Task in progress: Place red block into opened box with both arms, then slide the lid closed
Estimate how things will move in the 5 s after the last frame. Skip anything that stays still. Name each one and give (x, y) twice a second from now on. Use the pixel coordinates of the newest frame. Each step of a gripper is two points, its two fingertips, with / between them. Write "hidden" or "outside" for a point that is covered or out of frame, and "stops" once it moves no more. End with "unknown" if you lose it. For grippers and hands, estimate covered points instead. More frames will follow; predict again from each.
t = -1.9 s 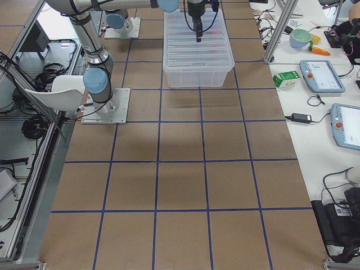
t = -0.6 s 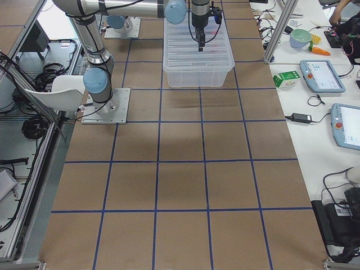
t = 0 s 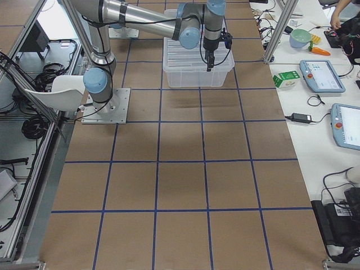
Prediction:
clear plastic box lid: (197, 39) (197, 39) (198, 40) (198, 42) (198, 46) (198, 51) (198, 57) (198, 61) stops
robot's left gripper: outside outside outside outside outside/(196, 0) (200, 3)/(197, 7) (200, 10)/(197, 15) (200, 14)/(197, 19) (199, 17)/(197, 20) (200, 16)/(199, 18) (205, 3)/(204, 5)
robot's right gripper: (207, 59)/(209, 70) (207, 68)/(208, 79) (208, 69)/(209, 80) (209, 74)/(210, 86) (209, 81)/(210, 93) (209, 88)/(210, 100) (209, 93)/(209, 106) (209, 98)/(208, 111) (208, 99)/(208, 112) (209, 98)/(209, 111) (211, 84)/(211, 97)

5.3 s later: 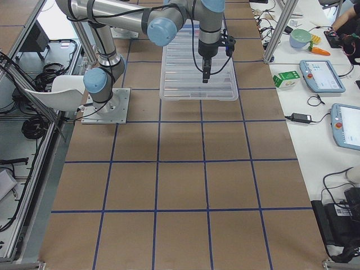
robot's left gripper: outside outside (199, 12)/(199, 14) (196, 23)/(196, 26) (195, 29)/(195, 32) (195, 33)/(195, 36) (193, 36)/(193, 38) (193, 38)/(193, 41) (193, 38)/(193, 41) (194, 33)/(194, 40) (197, 24)/(197, 30)
robot's right gripper: (206, 70)/(206, 84) (202, 52)/(202, 66) (200, 38)/(200, 50) (199, 36)/(200, 48) (200, 36)/(200, 48) (200, 36)/(200, 48) (200, 36)/(200, 47) (200, 36)/(200, 47) (200, 36)/(200, 47) (201, 37)/(201, 49) (201, 45)/(203, 58)

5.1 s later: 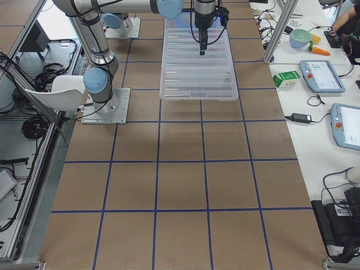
clear plastic box lid: (198, 63) (198, 63) (198, 63) (198, 63) (198, 62) (198, 57) (198, 51) (198, 46) (198, 43) (197, 39) (197, 39)
robot's left gripper: (198, 19)/(198, 26) (196, 0)/(196, 7) outside outside outside outside stops
robot's right gripper: (201, 50)/(203, 62) (197, 75)/(200, 90) (190, 90)/(193, 107) (189, 104)/(191, 120) (190, 109)/(192, 125) (194, 101)/(196, 116) (197, 91)/(197, 105) (199, 79)/(199, 92) (200, 73)/(200, 85) (201, 72)/(200, 84) (205, 68)/(205, 80)

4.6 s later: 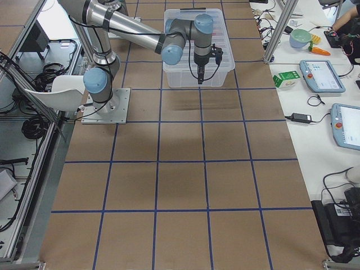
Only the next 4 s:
robot's right gripper: (201, 71)/(200, 84) (205, 65)/(205, 77) (199, 45)/(199, 58) (193, 34)/(193, 46) (190, 29)/(191, 41) stops

